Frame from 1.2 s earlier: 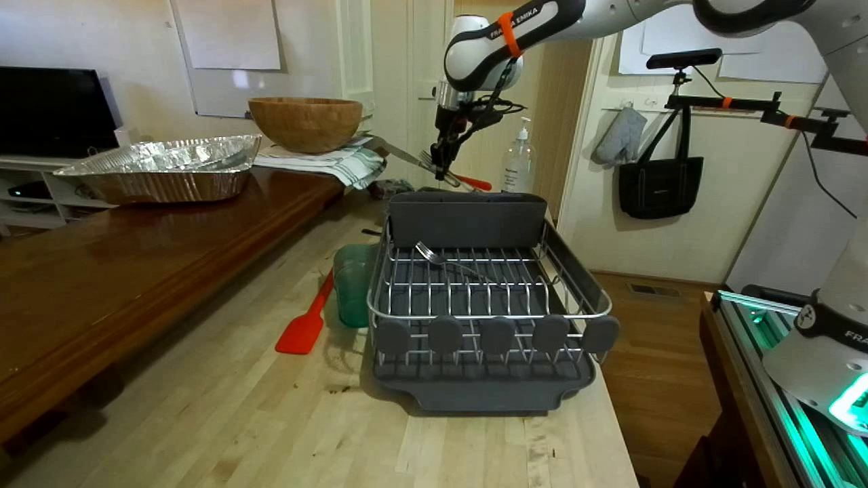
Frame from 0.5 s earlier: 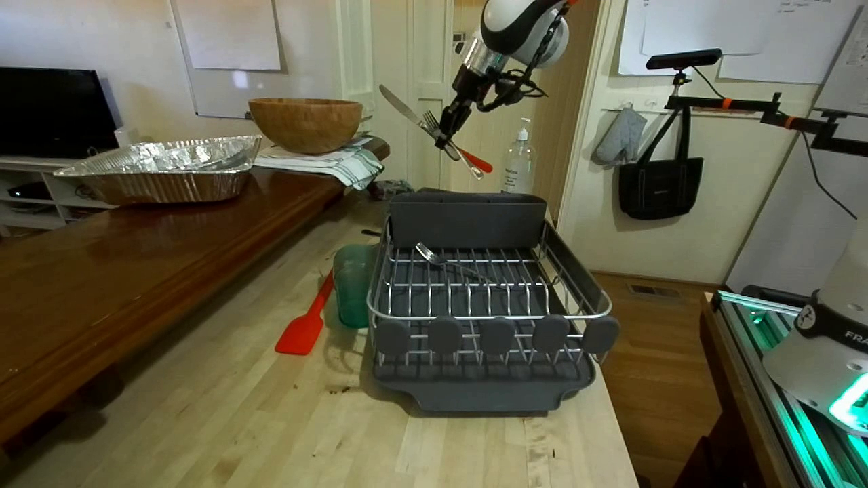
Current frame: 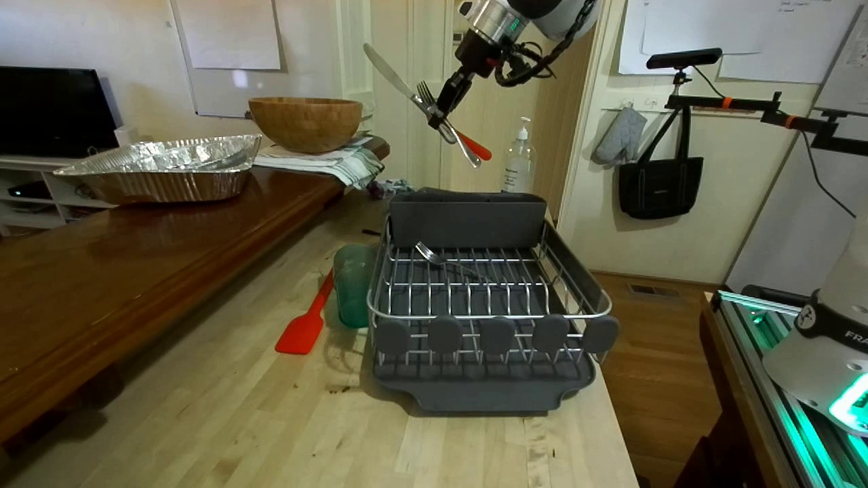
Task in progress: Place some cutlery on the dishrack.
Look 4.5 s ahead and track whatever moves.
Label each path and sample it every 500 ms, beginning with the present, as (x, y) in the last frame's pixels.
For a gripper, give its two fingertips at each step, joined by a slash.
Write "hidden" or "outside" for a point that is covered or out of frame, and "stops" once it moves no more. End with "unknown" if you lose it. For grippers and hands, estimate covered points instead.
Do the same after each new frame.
silver table knife: (420, 104) (422, 97) (422, 100) (417, 113) (410, 126) (406, 135) (402, 143) (403, 156) (400, 179) (385, 201)
silver fork: (435, 113) (436, 107) (435, 111) (431, 123) (423, 136) (426, 151) (428, 167) (434, 181) (440, 195) (439, 207)
red-handled utensil: (454, 131) (454, 128) (452, 131) (447, 144) (441, 156) (443, 169) (445, 181) (449, 197) (454, 210) (456, 209)
gripper: (435, 127)/(433, 128) (436, 119)/(433, 120) (434, 125)/(431, 126) (430, 136)/(426, 138) (423, 149)/(419, 151) (419, 153)/(415, 156) (418, 167)/(414, 171) (428, 183)/(425, 187) (433, 196)/(428, 204) (452, 117)/(443, 136)

